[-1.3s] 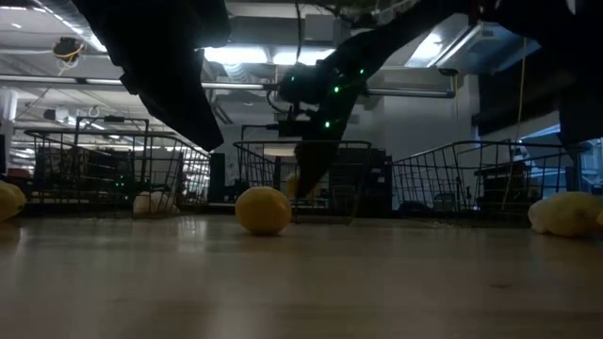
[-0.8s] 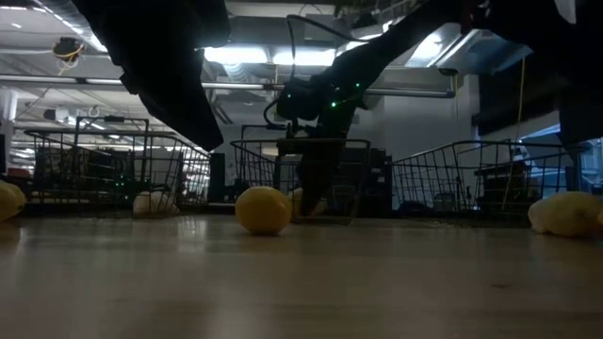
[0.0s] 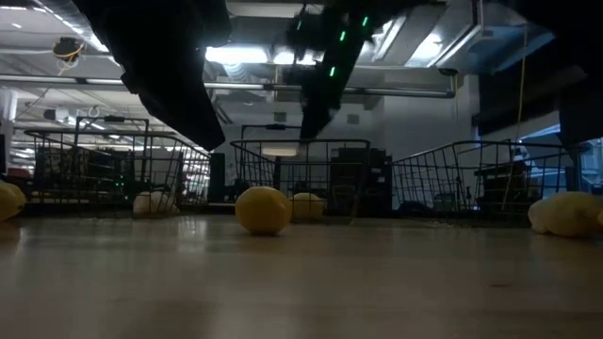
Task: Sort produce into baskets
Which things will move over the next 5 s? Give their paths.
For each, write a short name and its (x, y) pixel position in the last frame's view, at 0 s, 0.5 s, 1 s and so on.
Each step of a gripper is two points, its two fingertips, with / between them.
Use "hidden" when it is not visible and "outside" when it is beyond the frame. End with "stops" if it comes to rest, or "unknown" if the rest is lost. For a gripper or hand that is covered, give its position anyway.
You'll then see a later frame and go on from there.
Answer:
yellow lemon: (263, 210) (263, 210) (263, 210) (263, 210) (263, 210) (263, 210) (263, 210) (263, 210) (265, 191) (280, 99) (294, 87)
robot's left gripper: (215, 150)/(222, 145) (222, 143)/(227, 136) (205, 118)/(209, 106) (198, 131)/(204, 117) (196, 133)/(201, 121) (196, 132)/(201, 120) (195, 133)/(201, 121) (196, 132)/(202, 120) (203, 126)/(212, 111) (221, 117)/(230, 105) (228, 109)/(239, 92)
robot's right gripper: (303, 137)/(308, 136) (312, 40)/(312, 50) (299, 73)/(299, 81) (287, 117)/(294, 122) (279, 147)/(287, 151) (278, 178)/(289, 180) (252, 189)/(270, 195) (255, 211)/(273, 213) (268, 205)/(276, 206) (274, 92)/(280, 102) (305, 74)/(311, 80)

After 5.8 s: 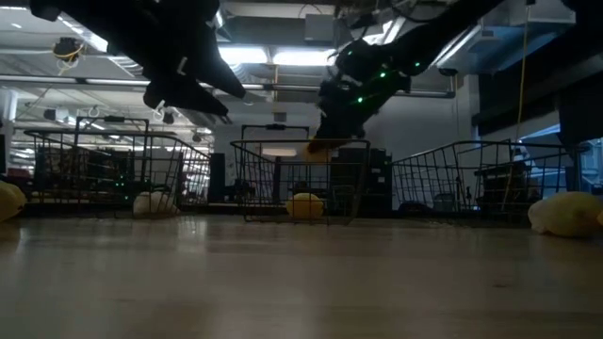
yellow lemon: (318, 153) (321, 175) (323, 196) (325, 205) stops
robot's left gripper: (229, 112)/(245, 95) (228, 113)/(244, 96) (228, 113)/(244, 96) (228, 113)/(244, 96) (228, 114)/(244, 96) (228, 114)/(244, 96) (227, 113)/(242, 94) (218, 103)/(228, 79) (216, 105)/(227, 76) (210, 72)/(212, 35) (52, 115)/(50, 93)
robot's right gripper: (311, 150)/(318, 153) (316, 174)/(324, 176) (319, 196)/(327, 197) (320, 204)/(333, 202) (316, 175)/(329, 176) (311, 165)/(326, 169) (311, 159)/(324, 164) (297, 87)/(304, 97) (293, 75)/(287, 89) (311, 86)/(297, 101) (304, 78)/(291, 94)

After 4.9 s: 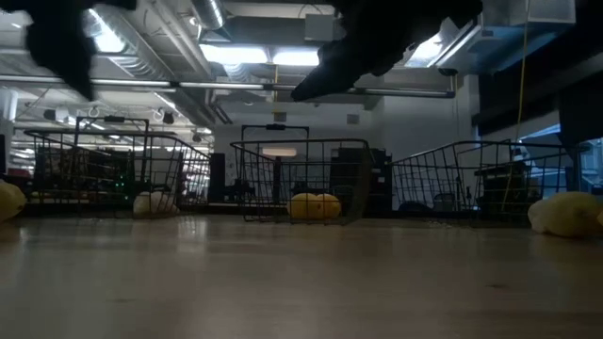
yellow lemon: (5, 201) (5, 201) (5, 201) (5, 201) (5, 201) (6, 201) (25, 189) (103, 129) (182, 70) (245, 55) (278, 101)
robot's left gripper: (90, 103)/(85, 73) outside/(8, 137) outside/(3, 159) outside/(5, 165) outside outside (3, 206)/outside (121, 120)/(120, 111) (199, 47)/(202, 22) (261, 66)/(270, 51) (283, 115)/(295, 107)
robot's right gripper: (308, 83)/(295, 99) (299, 72)/(288, 90) (299, 71)/(288, 90) (295, 66)/(284, 85) (296, 67)/(285, 86) (296, 67)/(286, 86) (296, 64)/(284, 85) (292, 58)/(283, 84) (290, 71)/(285, 93) (319, 68)/(308, 90) (345, 15)/(327, 43)

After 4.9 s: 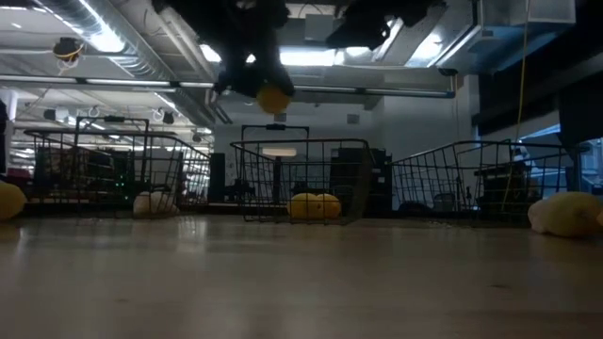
yellow lemon: (273, 97) (298, 118) (304, 138) (311, 157) (317, 176) (326, 189) (335, 202) (336, 207) stops
robot's left gripper: (282, 105)/(294, 95) (302, 124)/(314, 117) (314, 128)/(326, 122) (314, 160)/(327, 156) (318, 176)/(331, 173) (313, 189)/(331, 186) (317, 155)/(334, 148) (294, 79)/(304, 64) (202, 55)/(199, 24) (39, 61)/(27, 38) outside
robot's right gripper: (347, 18)/(329, 46) (347, 17)/(328, 45) (357, 29)/(337, 56) (362, 41)/(341, 68) (365, 46)/(344, 72) (366, 46)/(345, 73) (366, 47)/(345, 73) (376, 59)/(354, 82) (379, 71)/(358, 90) (349, 55)/(335, 69) (337, 40)/(325, 56)

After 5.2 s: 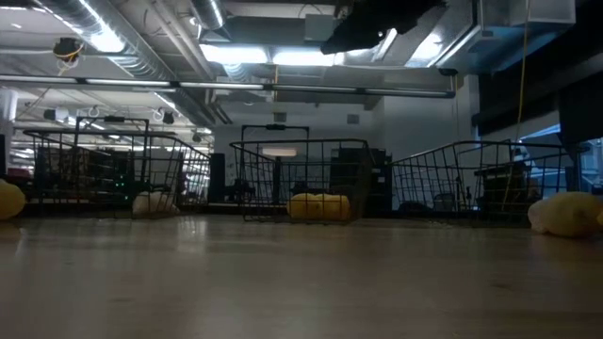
dark cucumber: hidden hidden hidden hidden hidden hidden (33, 122) (142, 79) (211, 45) (231, 29) (232, 29)
robot's left gripper: outside outside outside outside outside outside (29, 157)/(33, 143) (210, 59)/(215, 36) (257, 9)/outside (263, 4)/outside (263, 10)/outside
robot's right gripper: (335, 37)/(323, 53) (335, 37)/(323, 53) (335, 37)/(323, 53) (336, 38)/(323, 53) (335, 53)/(322, 66) (331, 68)/(320, 81) (319, 128)/(313, 136) (271, 73)/(271, 99) (238, 6)/(239, 53) (222, 4)/(223, 26) (221, 5)/(223, 24)

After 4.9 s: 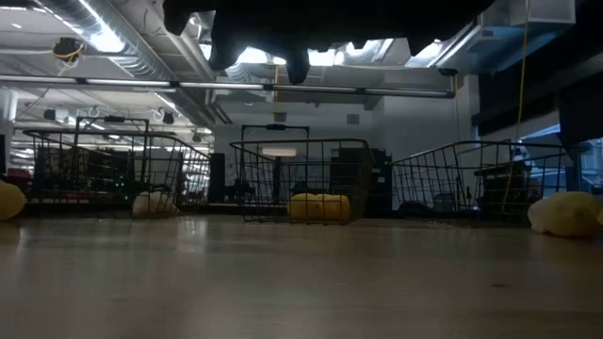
dark cucumber: (231, 29) (236, 30) (320, 31) (384, 24) (415, 34) (445, 42) (442, 97) (443, 147) (443, 176) (440, 196) (442, 198)
robot's left gripper: (263, 7)/outside outside (219, 14)/outside (226, 32)/outside (228, 34)/(239, 6) (228, 38)/(238, 12) stops
robot's right gripper: (222, 7)/(223, 26) (232, 13)/(232, 30) (312, 31)/(314, 39) (377, 32)/(378, 39) (412, 53)/(412, 56) (436, 55)/(439, 57) (436, 104)/(440, 105) (439, 153)/(445, 155) (438, 182)/(444, 184) (439, 203)/(445, 205) (444, 206)/(450, 206)

